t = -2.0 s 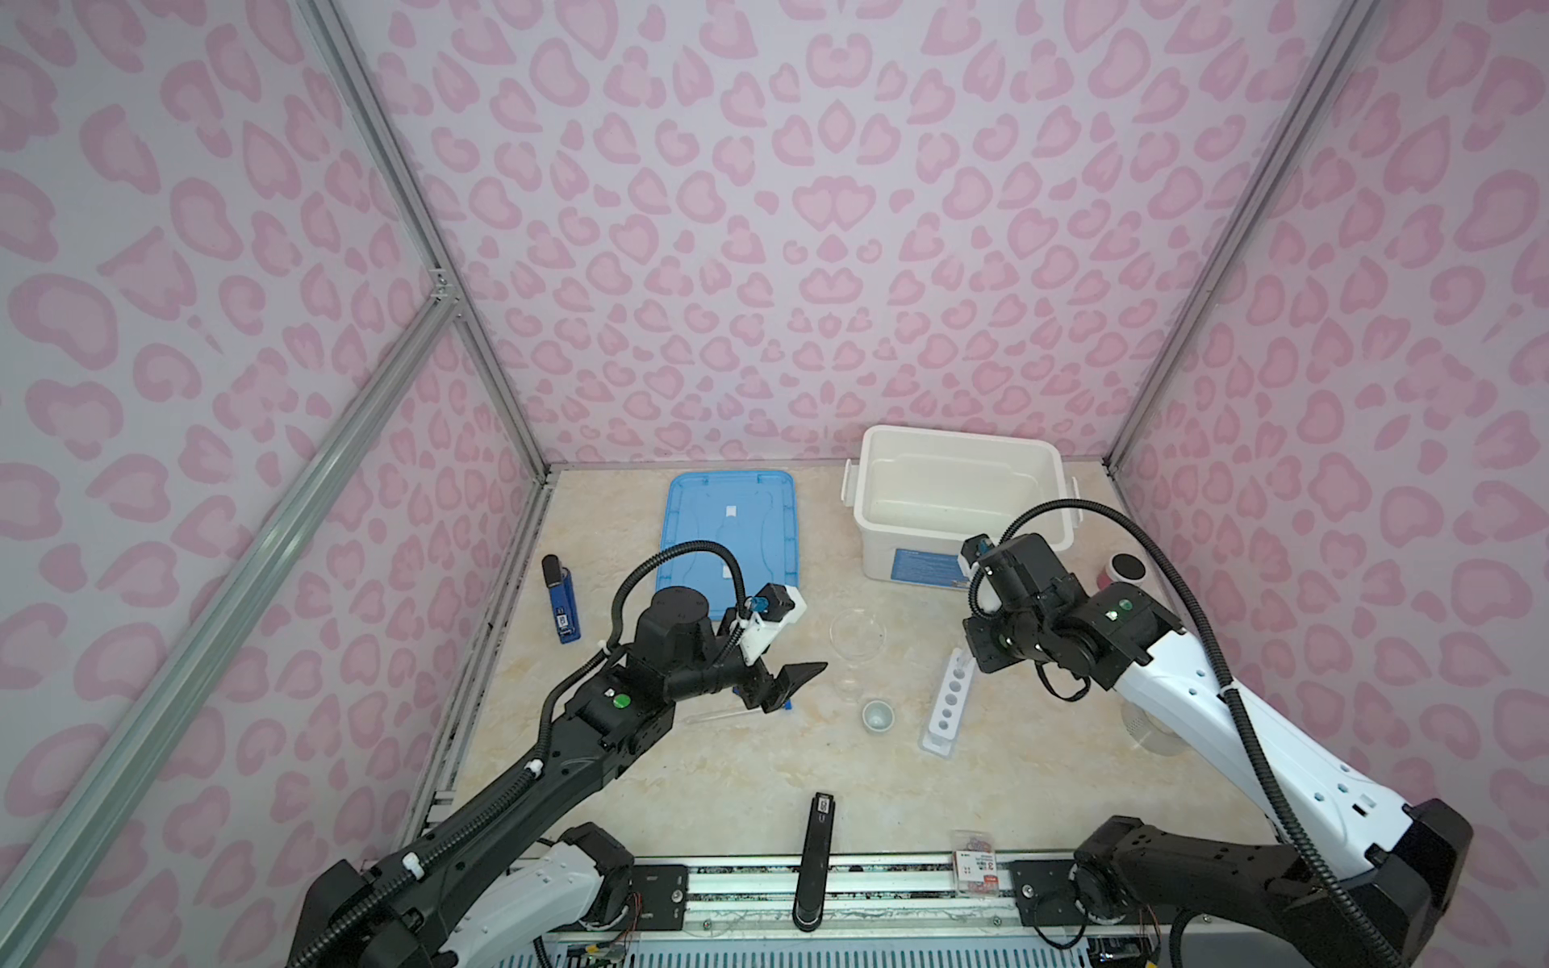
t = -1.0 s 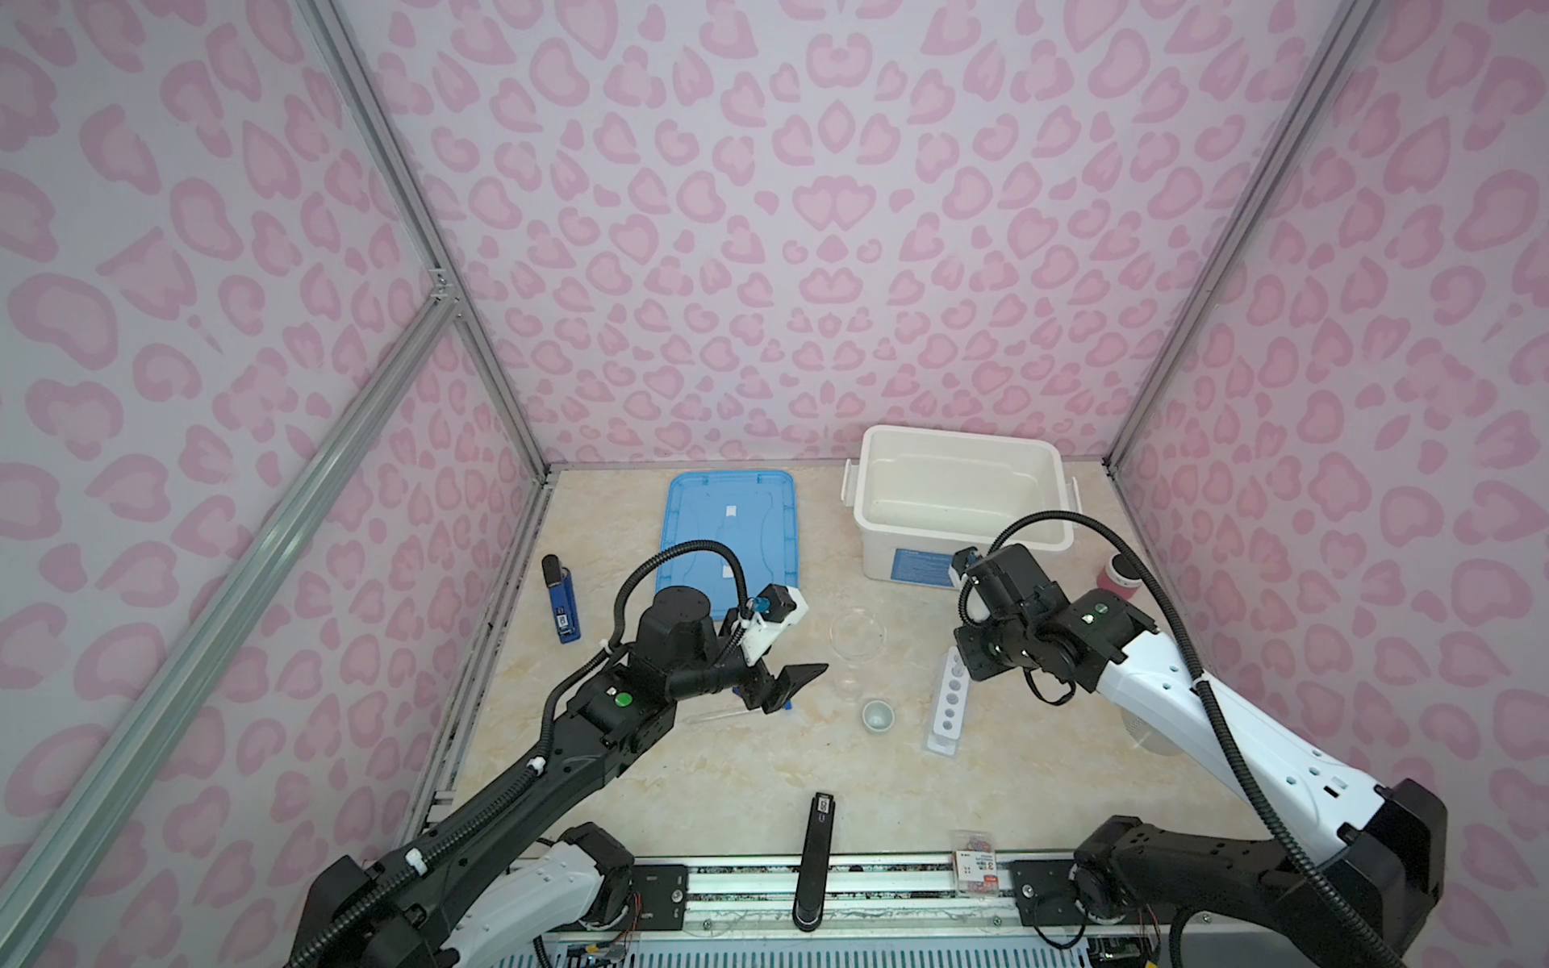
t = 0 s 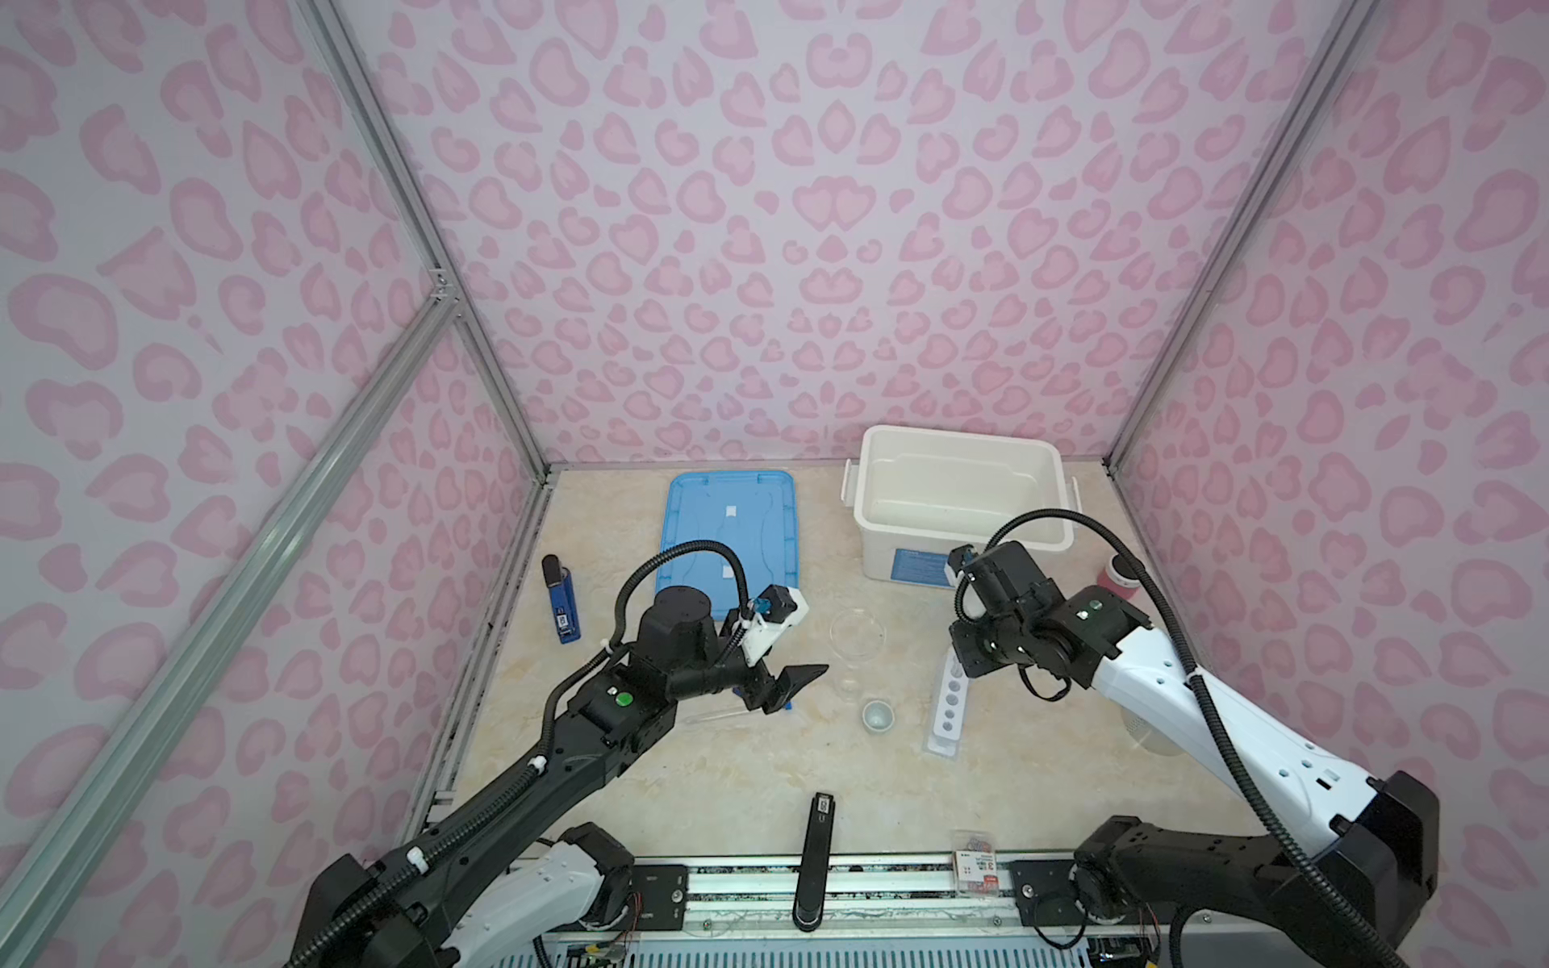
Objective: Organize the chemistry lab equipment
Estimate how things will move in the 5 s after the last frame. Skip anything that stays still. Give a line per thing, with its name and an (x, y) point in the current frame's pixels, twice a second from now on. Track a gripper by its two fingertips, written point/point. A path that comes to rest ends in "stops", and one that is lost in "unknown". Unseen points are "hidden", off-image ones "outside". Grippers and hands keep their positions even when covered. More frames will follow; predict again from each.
blue-capped test tube: (748, 711) (748, 711) (748, 711) (748, 711) (748, 711) (748, 711) (748, 711) (749, 715) (752, 715) (761, 703) (781, 673)
robot's left gripper: (799, 619)/(824, 666) (796, 633)/(821, 680) (761, 683)/(780, 731) (734, 689)/(750, 733) (727, 694)/(738, 727) (731, 699)/(738, 725) (734, 705)/(739, 724) (737, 713)/(741, 727) (741, 717)/(744, 727) (752, 706)/(755, 716) (774, 670)/(777, 680)
robot's right gripper: (958, 643)/(975, 636) (962, 614)/(981, 607) (947, 609)/(964, 601) (940, 601)/(956, 593) stops

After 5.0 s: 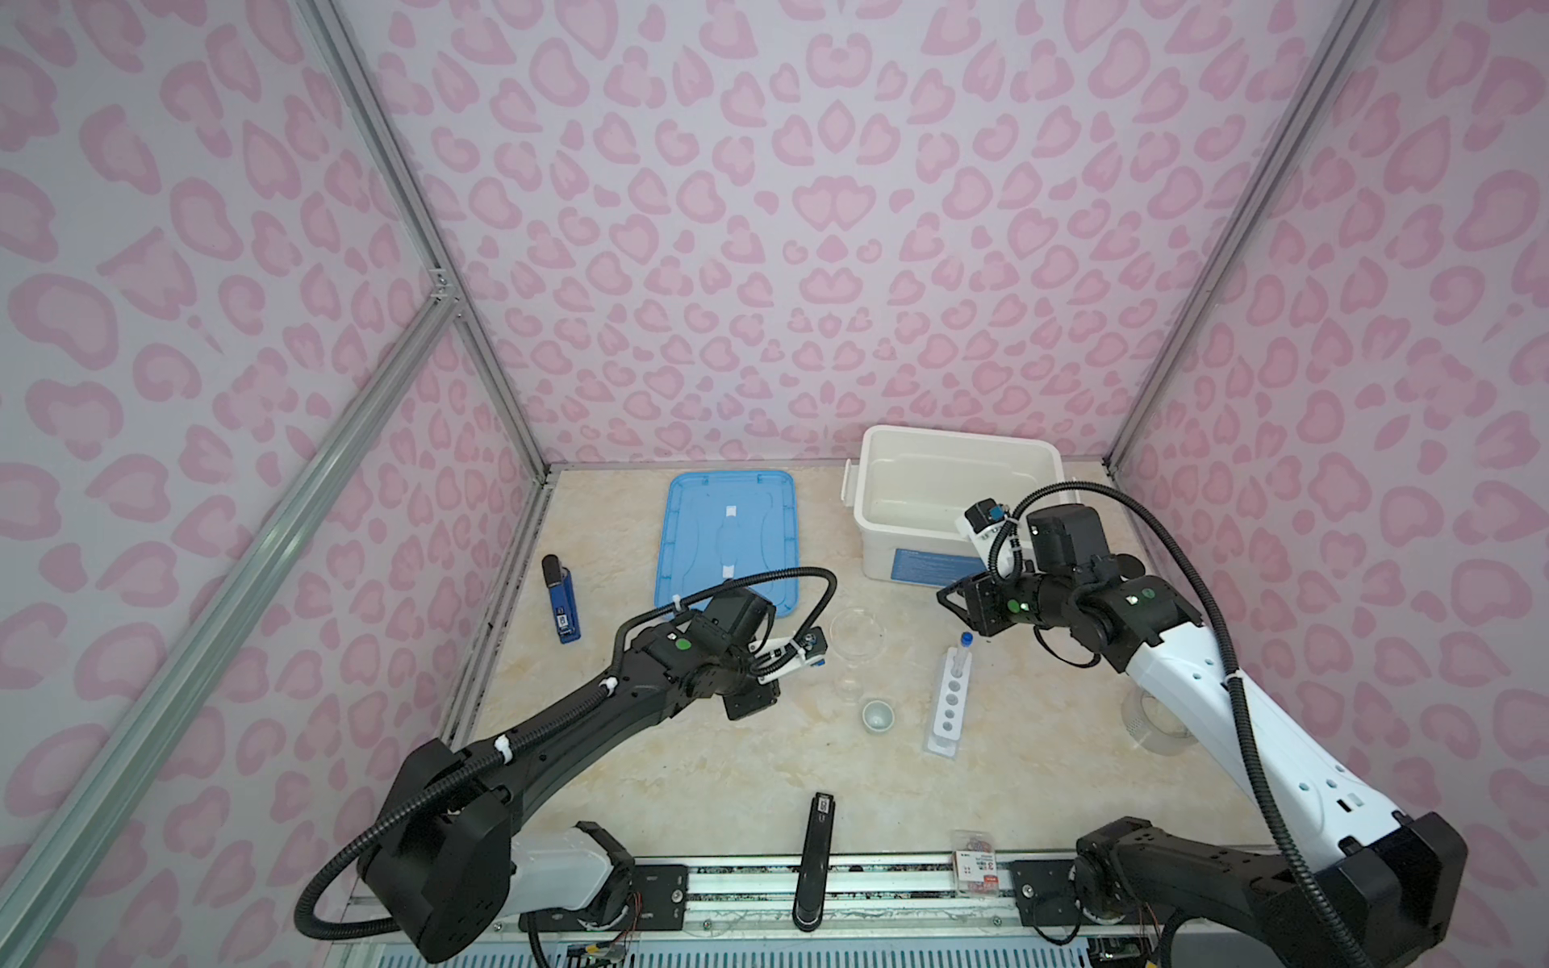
blue-capped test tube: (779, 675) (808, 644) (810, 643) (812, 642) (813, 641) (813, 641) (821, 636) (863, 645) (922, 661) (957, 675) (982, 684)
robot's left gripper: (772, 673)/(775, 683) (801, 644)/(805, 654) (806, 641)/(810, 651) (807, 643)/(811, 653) (806, 645)/(810, 655) (807, 645)/(810, 656) (802, 632)/(816, 668) stops
robot's right gripper: (939, 597)/(956, 590) (890, 633)/(907, 617) (848, 642)/(866, 622) (837, 639)/(851, 624) (830, 635)/(841, 623) (831, 633)/(836, 628) (834, 628)/(838, 624) (872, 632)/(877, 628) (911, 648)/(915, 644) (959, 666)/(964, 663) (978, 663)/(984, 660)

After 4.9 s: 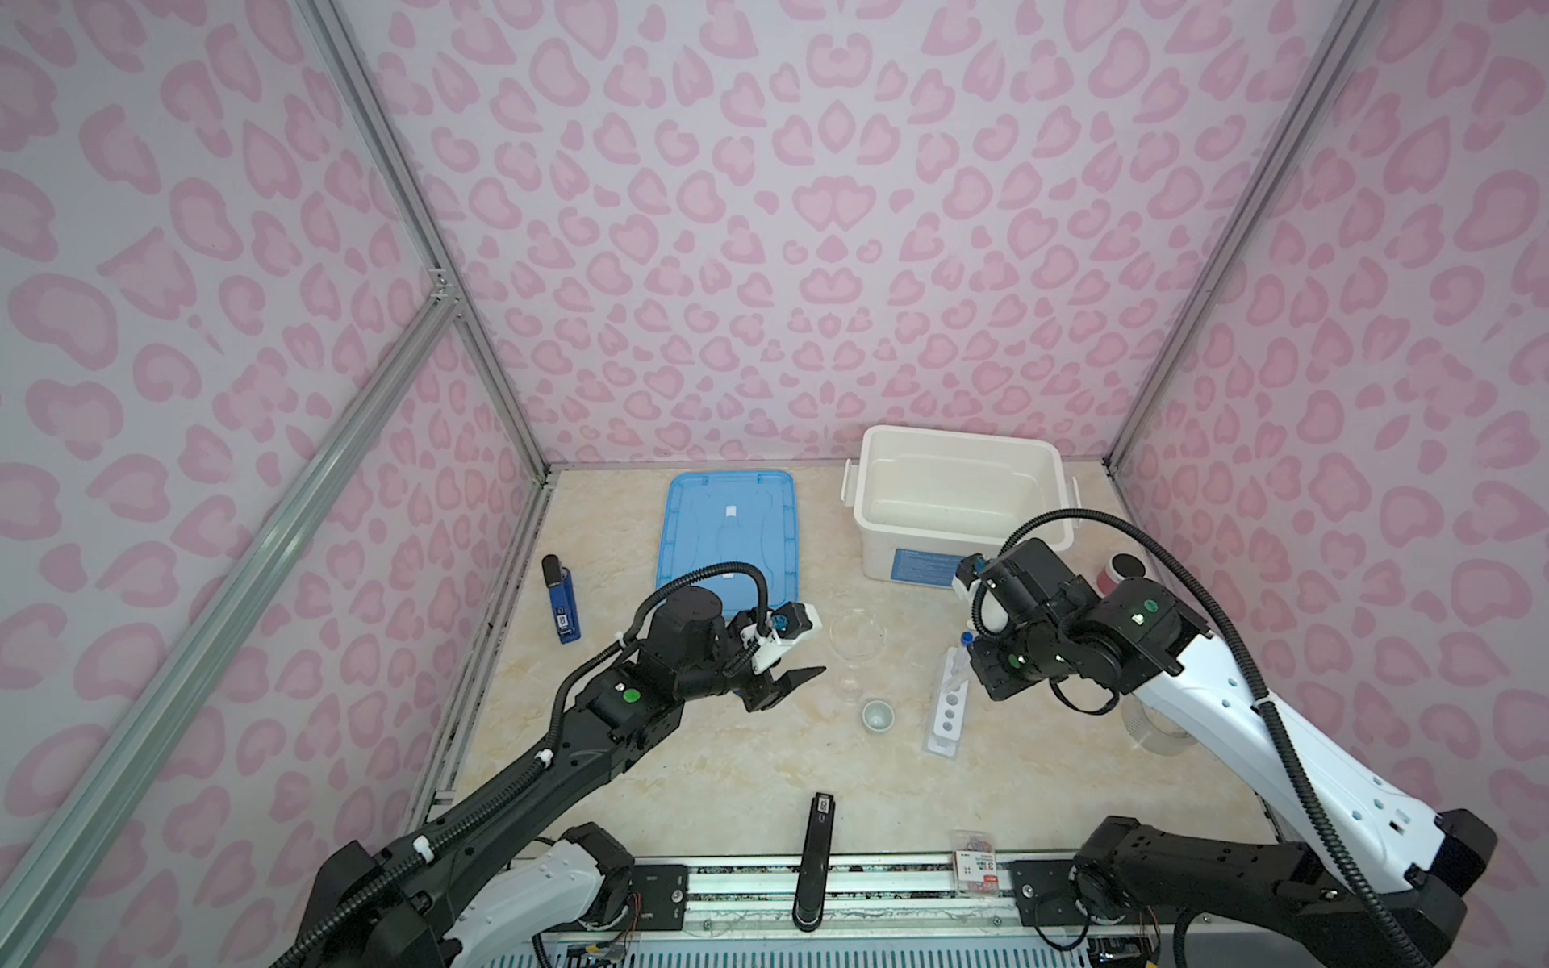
robot's left gripper: (804, 626)/(822, 667) (805, 626)/(822, 667) (805, 627)/(822, 668) (805, 627)/(822, 668) (805, 628)/(822, 669) (805, 628)/(822, 669) (805, 628)/(822, 669) (805, 628)/(822, 669) (801, 623)/(819, 664) (774, 582)/(800, 618) (653, 556)/(704, 567)
robot's right gripper: (977, 664)/(983, 662) (981, 661)/(987, 659) (975, 660)/(981, 657) (972, 662)/(977, 659) (969, 664)/(974, 661) (967, 666)/(974, 662) (963, 667)/(975, 661) (962, 657)/(975, 650) (959, 635)/(975, 627) (899, 600)/(925, 582) (807, 619)/(831, 594)

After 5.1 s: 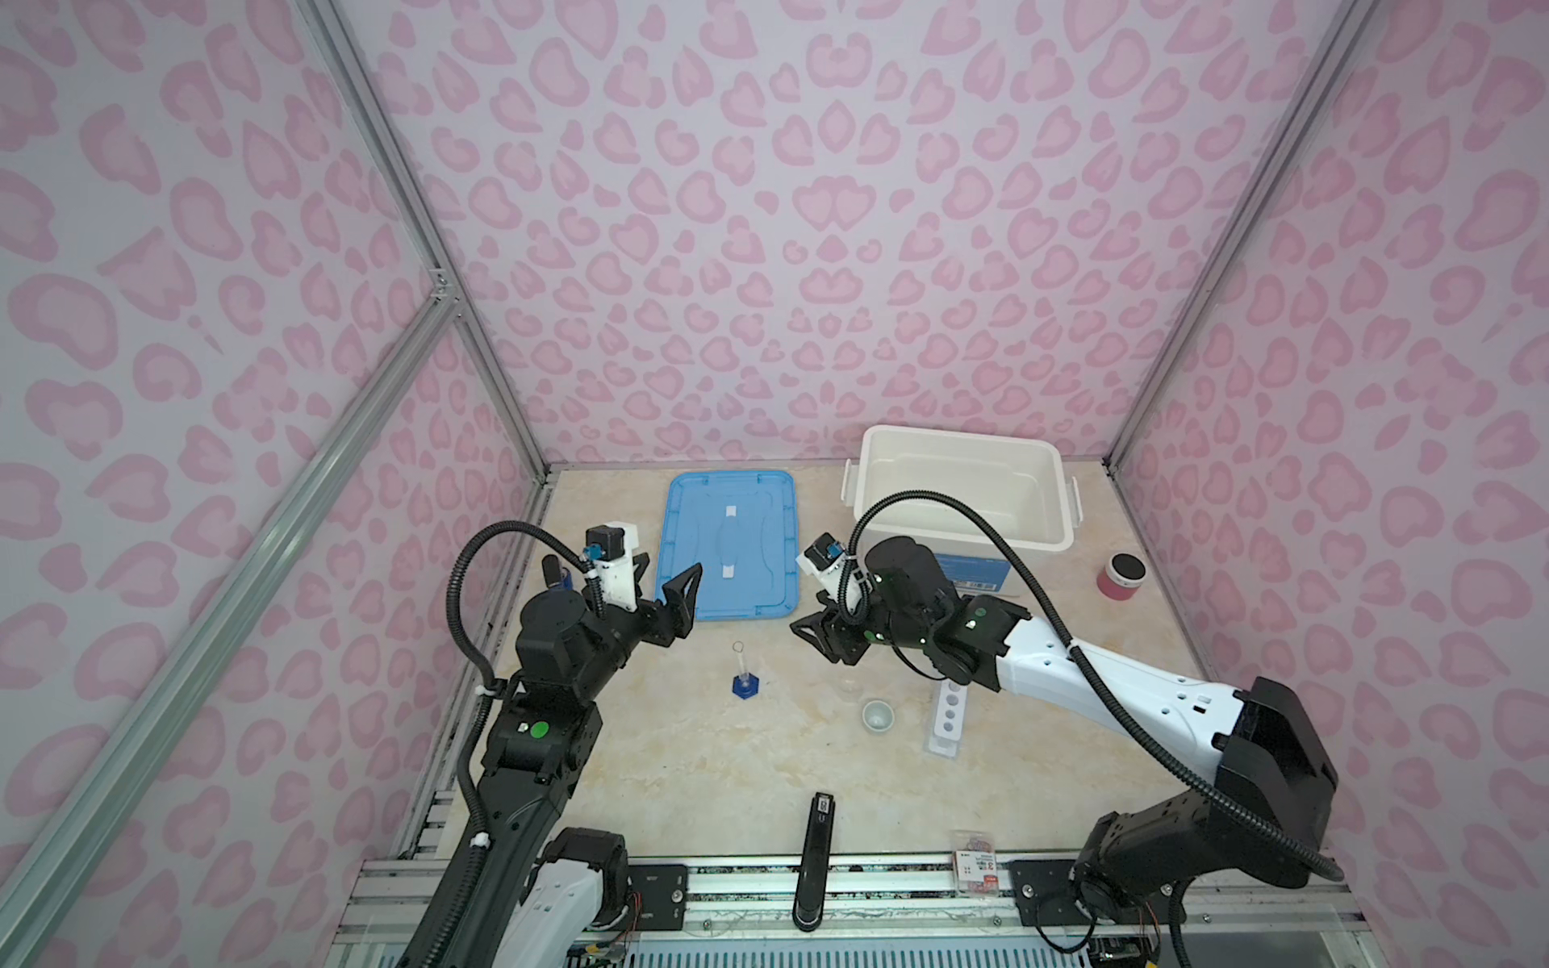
graduated cylinder with blue base: (743, 670) (743, 670) (743, 670) (743, 670) (753, 652) (765, 629) (824, 554) (879, 497) (906, 469) (898, 477) (890, 481)
robot's left gripper: (648, 556)/(697, 566) (682, 572)/(719, 589) (687, 575)/(723, 592) (688, 575)/(723, 592) (688, 575)/(723, 592) (688, 576)/(721, 591) (690, 573)/(726, 594) (706, 575)/(741, 598) stops
robot's right gripper: (792, 627)/(816, 601) (754, 666)/(773, 638) (737, 660)/(752, 639) (730, 661)/(741, 644) (730, 659)/(734, 653) (750, 627)/(754, 621) (825, 523)/(830, 518) (894, 450)/(900, 447) (897, 444)/(903, 441) (895, 451)/(900, 448) (883, 457)/(888, 454)

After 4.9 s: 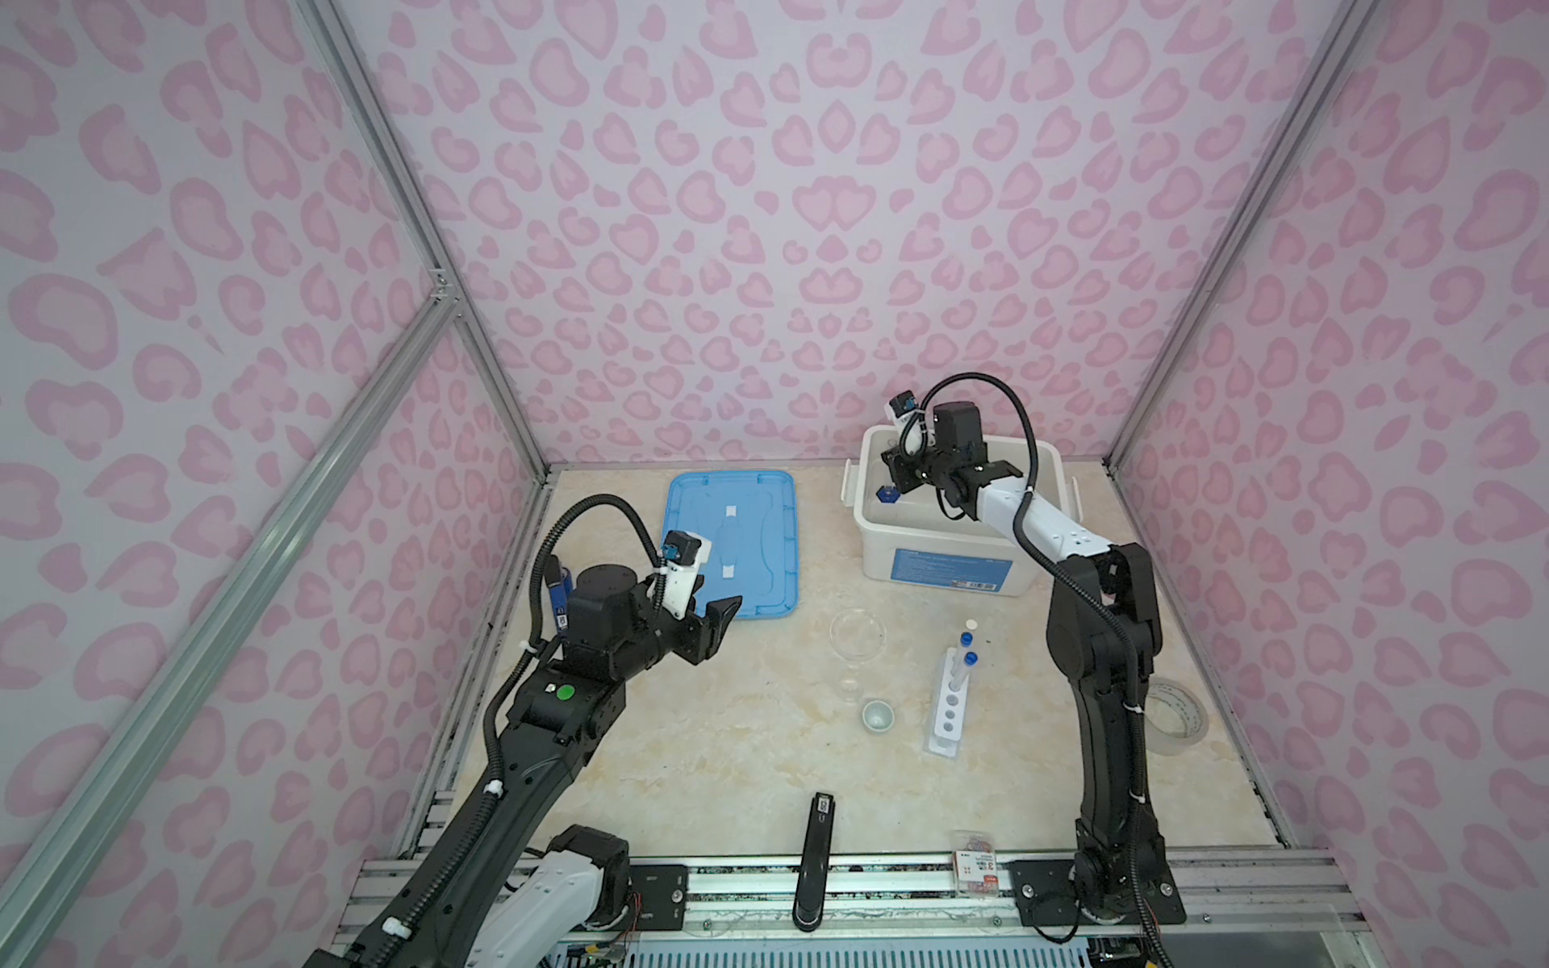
robot's right gripper: (885, 455)/(890, 452) (880, 463)/(885, 461) (876, 466)/(882, 463) (872, 472)/(886, 465) (877, 446)/(893, 437) (891, 413)/(909, 402) (878, 494)/(898, 478) (867, 608)/(880, 594) (871, 622)/(884, 612) stops

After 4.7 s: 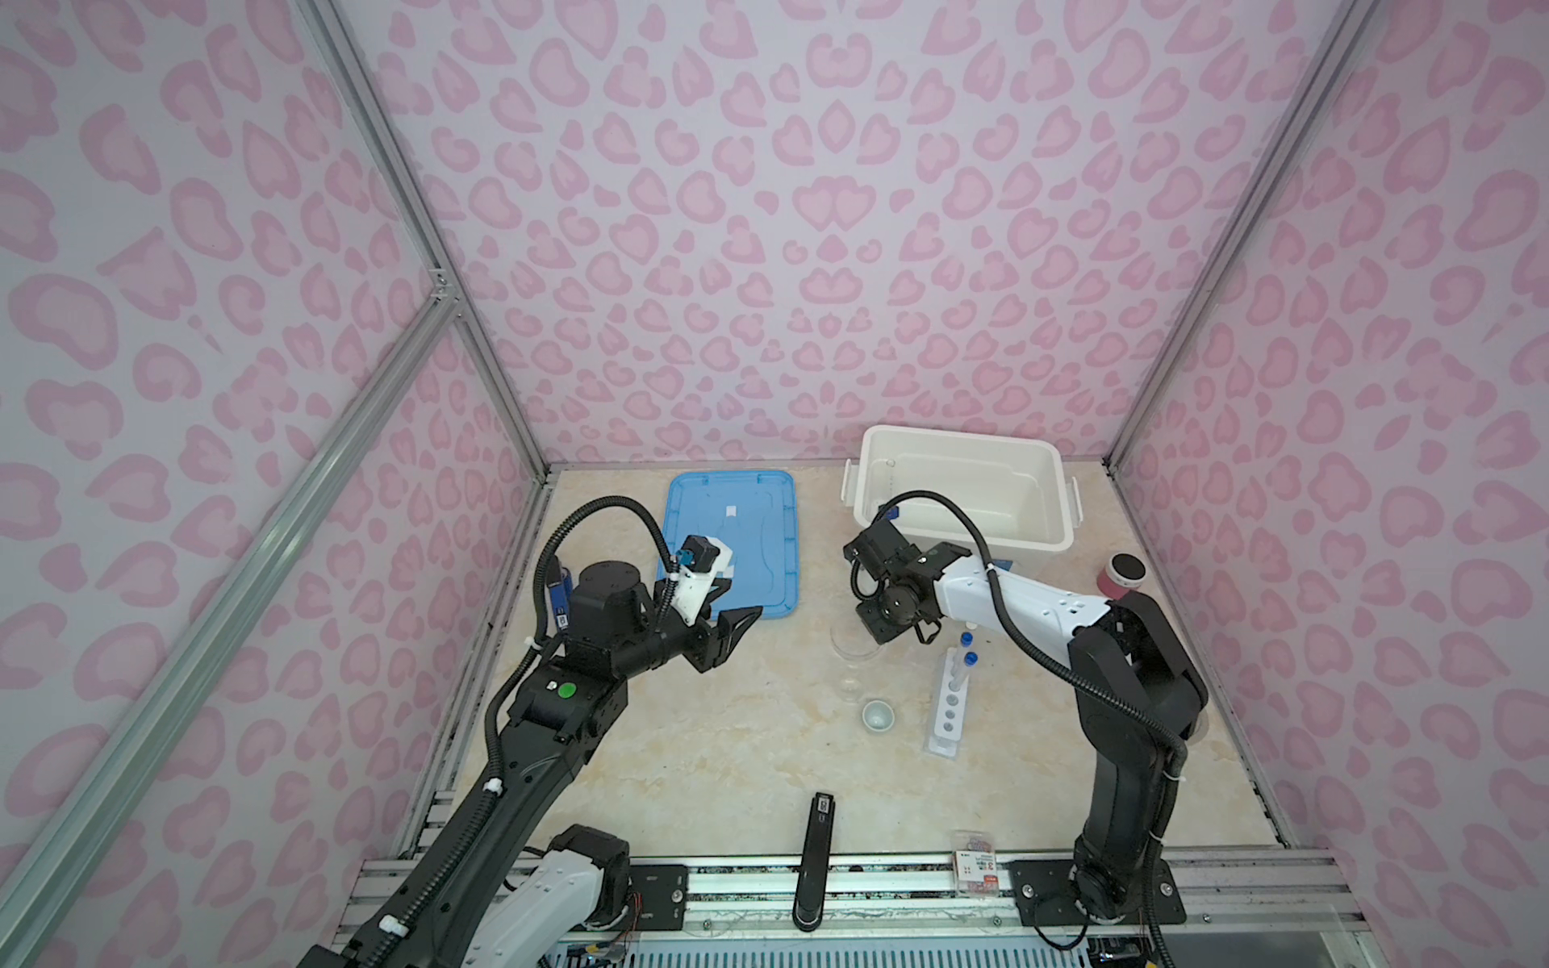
clear glass beaker: (857, 636) (855, 638) (854, 640) (853, 644) (852, 640) (853, 616) (866, 570) (891, 520) (905, 492) stops
robot's right gripper: (877, 623)/(889, 616) (876, 629)/(884, 623) (877, 632)/(884, 628) (878, 631)/(882, 629) (877, 623)/(878, 623) (879, 597)/(880, 597) (886, 556)/(886, 555) (917, 493)/(918, 492) (933, 471)/(934, 470) (934, 475)/(935, 475) (924, 483)/(925, 483)

